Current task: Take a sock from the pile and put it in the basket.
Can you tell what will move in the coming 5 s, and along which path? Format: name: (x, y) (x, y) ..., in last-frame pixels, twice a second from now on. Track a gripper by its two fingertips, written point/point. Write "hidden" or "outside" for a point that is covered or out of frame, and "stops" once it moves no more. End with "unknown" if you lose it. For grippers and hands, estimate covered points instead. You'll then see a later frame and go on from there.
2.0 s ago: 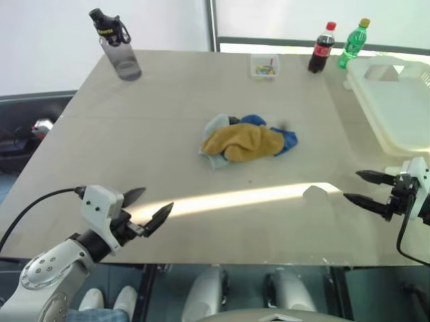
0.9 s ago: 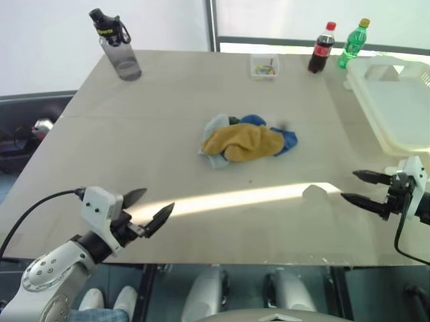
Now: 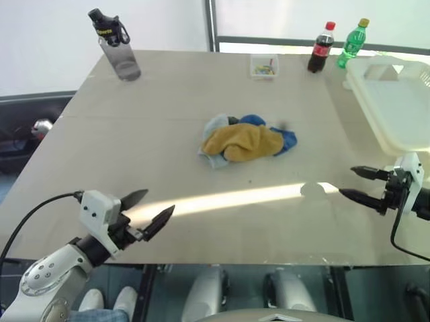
mustard yellow sock: (243, 140) (243, 140) (238, 140) (234, 140) (232, 140) (232, 140) (229, 140) (228, 140) (228, 140) (227, 141) (235, 148)
mustard yellow sock: (250, 146) (250, 146) (246, 146) (242, 146) (241, 146) (241, 146) (238, 146) (238, 146) (238, 146) (239, 146) (245, 147)
left gripper: (148, 190)/(175, 205) (152, 188)/(176, 208) (154, 186)/(177, 208) (155, 187)/(177, 208) stops
right gripper: (350, 168)/(338, 189) (311, 152)/(297, 173) (271, 138)/(255, 157) (256, 136)/(244, 148) (249, 138)/(243, 142) (250, 137)/(243, 142) (252, 136)/(242, 143) (248, 137)/(244, 140) (247, 139)/(244, 141) (246, 146)/(243, 149) (257, 158)/(255, 161)

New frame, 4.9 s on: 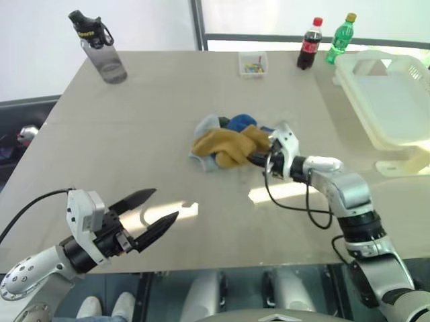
mustard yellow sock: (228, 144) (252, 157) (277, 166) (303, 167) (331, 163) (289, 163) (269, 177) (265, 180) (262, 182) (259, 185) (268, 201)
mustard yellow sock: (243, 146) (250, 150) (257, 155) (255, 159) stops
left gripper: (157, 189)/(179, 212) (157, 188)/(180, 211) (161, 187)/(182, 211) (167, 190)/(186, 215) (173, 193)/(189, 219) (175, 191)/(191, 217) stops
right gripper: (249, 156)/(247, 158) (280, 165)/(278, 168) (309, 168)/(307, 171) (336, 161)/(334, 164) (363, 149)/(361, 151) (292, 161)/(290, 164) (259, 181)/(255, 185) (272, 183)/(269, 187) (289, 183)/(286, 187) (291, 192)/(290, 194) (304, 207)/(303, 210)

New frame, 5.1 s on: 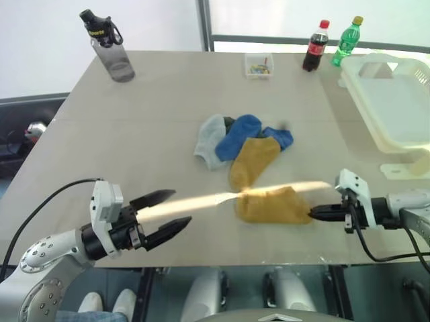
mustard yellow sock: (271, 206) (263, 208) (261, 209) (260, 209) (259, 209) (259, 209) (259, 209) (259, 209) (259, 210) (259, 210) (263, 210)
mustard yellow sock: (254, 162) (256, 162) (256, 162) (255, 162) (253, 162) (252, 163) (252, 163) (256, 168) (264, 174) (266, 176) (267, 176)
left gripper: (176, 191)/(192, 217) (175, 191)/(192, 217) (177, 192)/(192, 219) (176, 191)/(190, 219) (175, 190)/(188, 218) (174, 190)/(188, 218) (174, 191)/(189, 218) (177, 189)/(193, 214) (186, 182)/(202, 203) (214, 178)/(230, 191) (234, 174)/(251, 187)
right gripper: (309, 211)/(308, 215) (298, 204)/(297, 207) (299, 203)/(294, 219) (296, 163)/(282, 177) (288, 136)/(270, 146) (282, 138)/(270, 145) (276, 141)/(271, 145) (284, 153)/(278, 156) (297, 163)/(285, 168) (300, 167)/(285, 174) (296, 166)/(277, 173)

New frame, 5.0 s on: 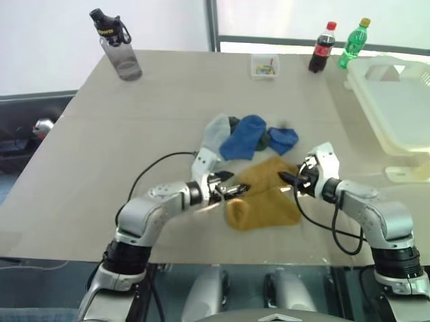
mustard yellow sock: (267, 176) (263, 176) (261, 177) (258, 178) (260, 188) (264, 208) (263, 204) (266, 210) stops
left gripper: (234, 174)/(251, 187) (235, 180)/(238, 183) (233, 183)/(236, 185) (231, 185)/(234, 187) (232, 194)/(234, 196) (234, 209)/(237, 212) (232, 205)/(235, 208) (236, 211)/(239, 213) stops
right gripper: (296, 166)/(277, 173) (294, 166)/(278, 172) (290, 168)/(280, 173) (286, 171)/(282, 174) (291, 183)/(288, 186) (297, 204)/(294, 206) (298, 203)/(295, 205) (299, 211)/(296, 213) (306, 205)/(292, 214) (294, 181)/(280, 199) (284, 189)/(273, 210)

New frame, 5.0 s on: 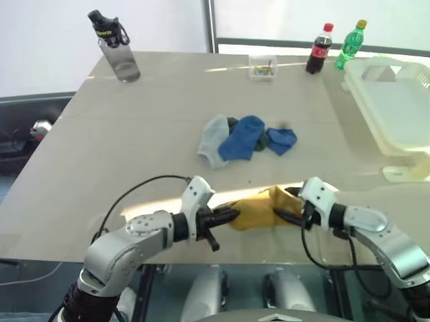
mustard yellow sock: (266, 210) (263, 199) (264, 192) (264, 191) (264, 191) (269, 191) (276, 189) (281, 187) stops
mustard yellow sock: (266, 208) (263, 197) (264, 190) (264, 189) (264, 189) (269, 189) (276, 187) (281, 186) stops
left gripper: (238, 211)/(241, 213) (238, 195)/(240, 199) (236, 193)/(245, 203) (232, 194)/(236, 197) (240, 191)/(241, 195) (253, 186)/(254, 190) (270, 180)/(272, 183) (275, 178)/(276, 181) (286, 178)/(288, 180) (287, 183)/(288, 187) (270, 188)/(279, 200)
right gripper: (284, 189)/(273, 210) (284, 181)/(271, 198) (288, 176)/(273, 191) (288, 176)/(273, 191) (288, 176)/(272, 191) (288, 176)/(272, 191) (288, 175)/(273, 191) (304, 166)/(290, 186) (320, 176)/(304, 191) (292, 170)/(280, 186) (296, 176)/(279, 186)

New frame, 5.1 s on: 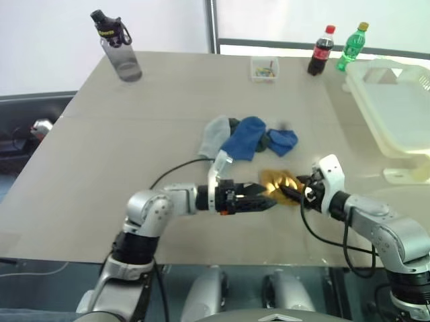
mustard yellow sock: (282, 188) (280, 188) (281, 188) (310, 160) (353, 123) (411, 93) (408, 109) (408, 110) (408, 110) (409, 110) (412, 111)
mustard yellow sock: (282, 187) (280, 187) (281, 187) (310, 159) (353, 122) (411, 91) (408, 108) (408, 109) (408, 109) (409, 109) (412, 110)
left gripper: (267, 188)/(277, 203) (240, 175)/(249, 203) (224, 155)/(234, 188) (215, 154)/(225, 186) (209, 153)/(221, 185) (214, 153)/(225, 185) (213, 151)/(225, 183) (214, 146)/(226, 178) (213, 141)/(227, 173) (209, 141)/(224, 172) (204, 149)/(220, 178)
right gripper: (296, 177)/(279, 187) (284, 188)/(277, 191) (284, 188)/(279, 191) (312, 160)/(308, 163) (353, 124)/(350, 126) (411, 94)/(407, 97) (401, 101)/(391, 104) (412, 94)/(393, 98) (416, 94)/(394, 99) (407, 102)/(386, 111) (362, 124)/(344, 144)

